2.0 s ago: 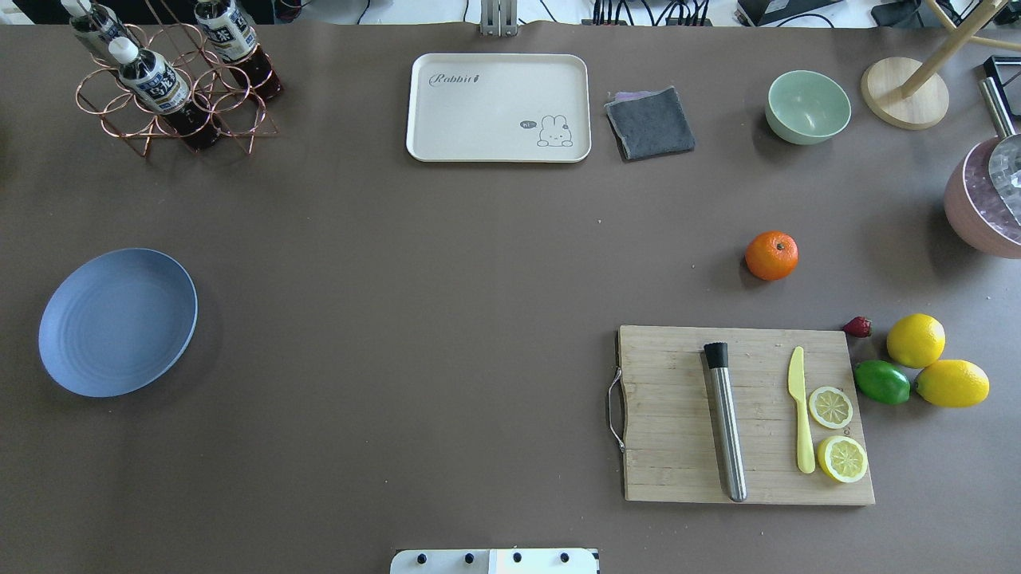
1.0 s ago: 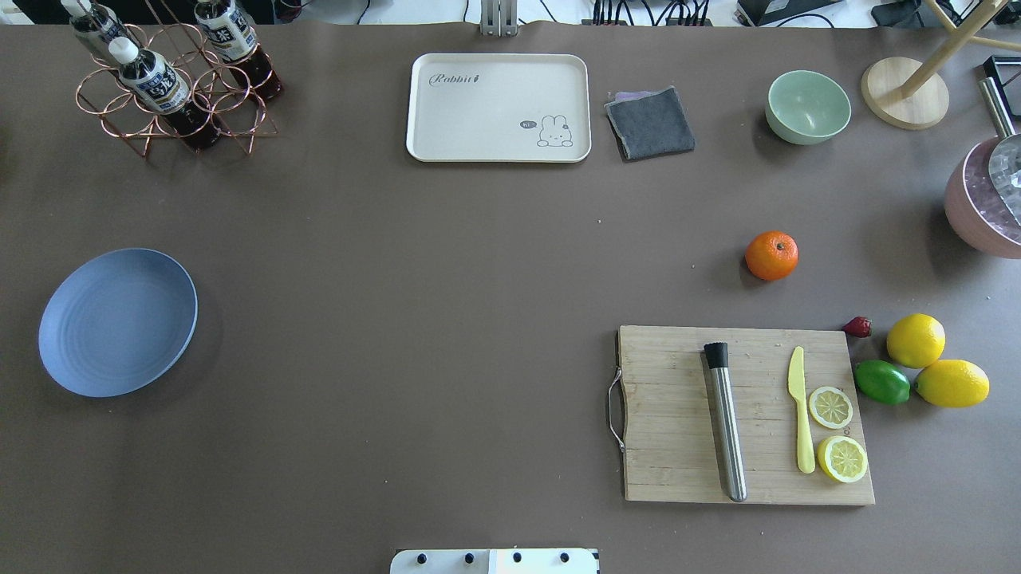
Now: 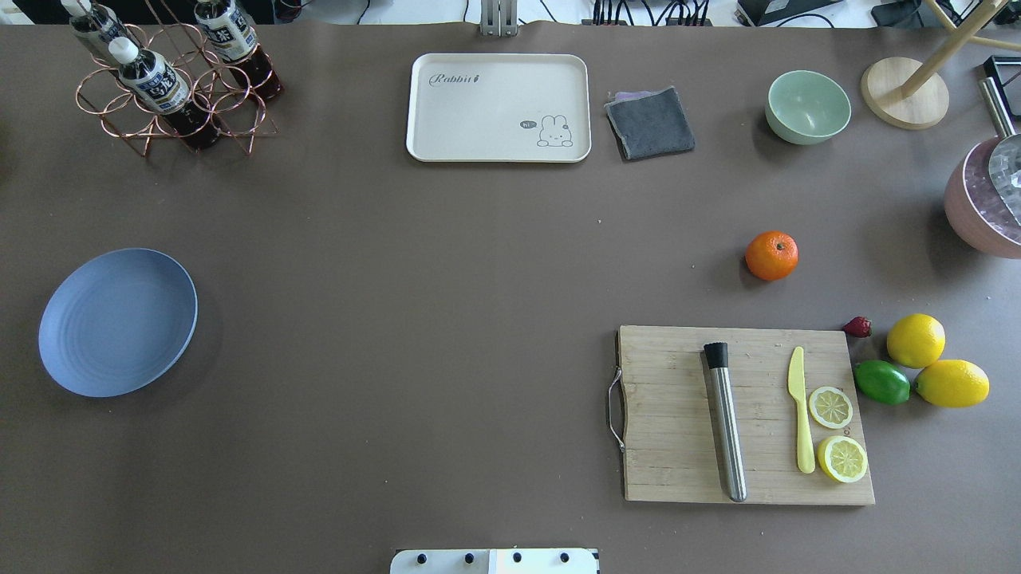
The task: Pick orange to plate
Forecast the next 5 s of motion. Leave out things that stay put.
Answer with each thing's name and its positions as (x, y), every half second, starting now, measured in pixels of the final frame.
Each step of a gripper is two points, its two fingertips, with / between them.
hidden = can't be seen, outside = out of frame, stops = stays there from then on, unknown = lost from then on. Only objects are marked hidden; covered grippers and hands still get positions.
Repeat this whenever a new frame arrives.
blue plate: (118, 322) (118, 322) (118, 322) (118, 322) (118, 322) (118, 322) (119, 322) (124, 324) (153, 310) (249, 253) (399, 263)
robot's left gripper: outside outside outside outside outside/(12, 278) (3, 295)/(45, 294) (31, 305)/(70, 306) (61, 313)/(80, 315) (84, 306)/(86, 306) (187, 253)/(189, 253) (368, 259)/(371, 258)

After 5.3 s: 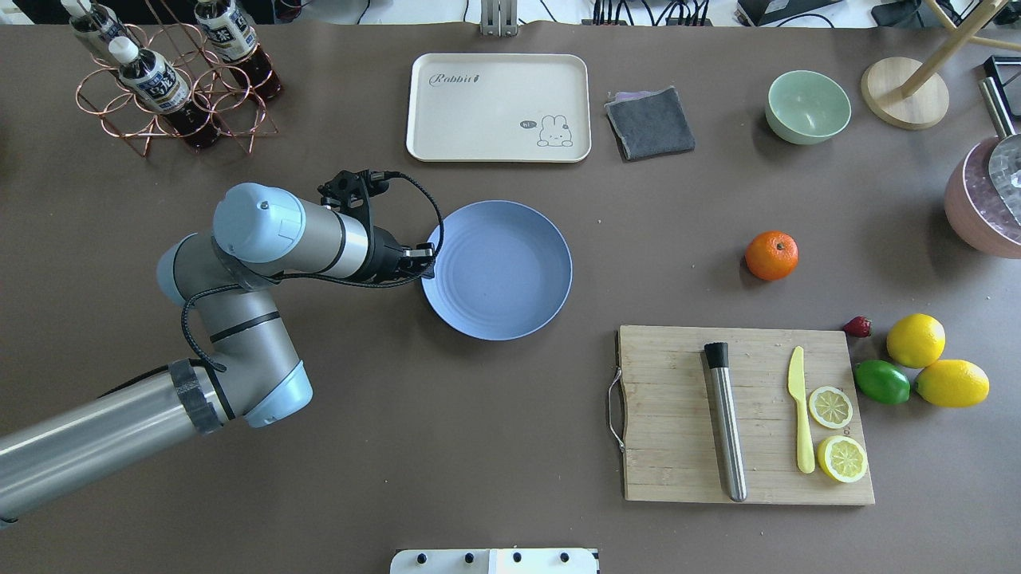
orange: (772, 255) (772, 255) (772, 255) (772, 255) (772, 255) (772, 255) (772, 255) (769, 256) (737, 248) (608, 252) (526, 269)
robot's left gripper: (424, 272)/(426, 271) (412, 268)/(433, 263) (244, 235)/(291, 230) (9, 222)/(54, 229) outside outside stops
robot's right gripper: outside outside (978, 191)/outside (824, 201)/(886, 200) (757, 223)/(816, 221) (749, 236)/(805, 234) (744, 243)/(798, 242) (738, 254)/(785, 253) (711, 245)/(756, 247) (574, 237)/(620, 248) (504, 260)/(548, 274)

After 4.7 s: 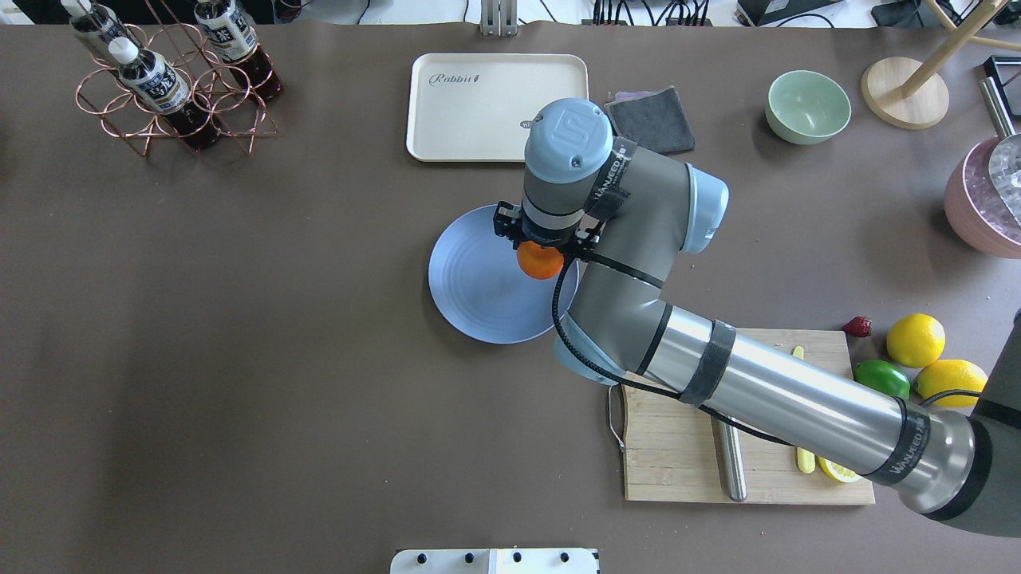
orange: (541, 255) (515, 280) (511, 288) stops
robot's right gripper: (525, 244)/(569, 257) (497, 271)/(541, 284) (489, 276)/(537, 288) (501, 234)/(558, 247) (667, 173)/(729, 176) (883, 165)/(951, 155) outside outside outside outside outside

